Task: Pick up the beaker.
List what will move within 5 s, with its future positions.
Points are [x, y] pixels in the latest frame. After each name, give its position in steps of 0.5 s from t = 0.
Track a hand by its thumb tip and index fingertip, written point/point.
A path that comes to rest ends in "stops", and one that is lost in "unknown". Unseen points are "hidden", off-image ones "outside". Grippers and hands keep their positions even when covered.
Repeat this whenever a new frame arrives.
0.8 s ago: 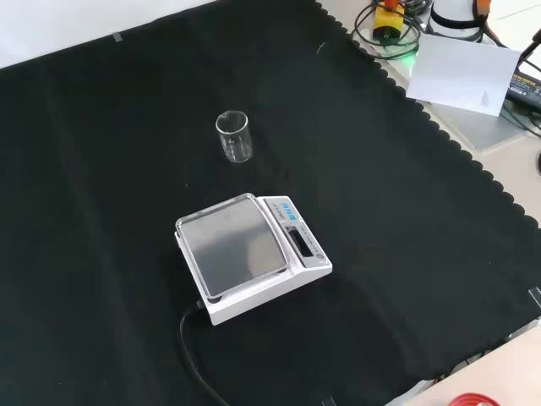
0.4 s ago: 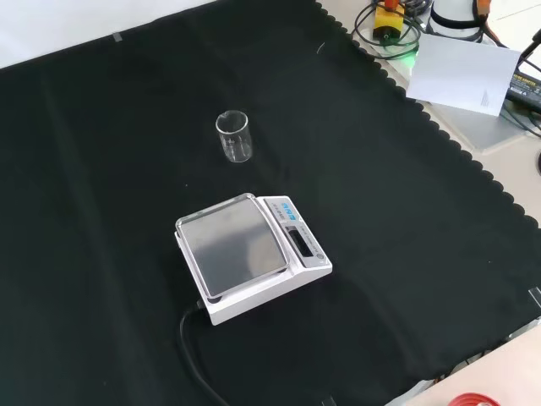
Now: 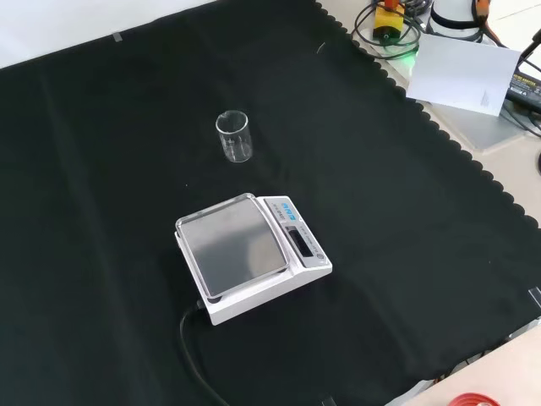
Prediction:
clear glass beaker: [234, 136] [234, 136] [234, 136] [234, 136] [234, 136] [234, 136] [234, 136] [236, 136] [235, 135] [230, 125] [225, 113]
white five-fingered robot hand: outside outside [261, 59]/[187, 34] [258, 90]/[187, 63] [256, 124]/[189, 99] [257, 151]/[191, 133] [256, 158]/[191, 142] [252, 156]/[206, 142] [248, 155]/[215, 140] [243, 146]/[209, 129] [238, 134]/[202, 117]

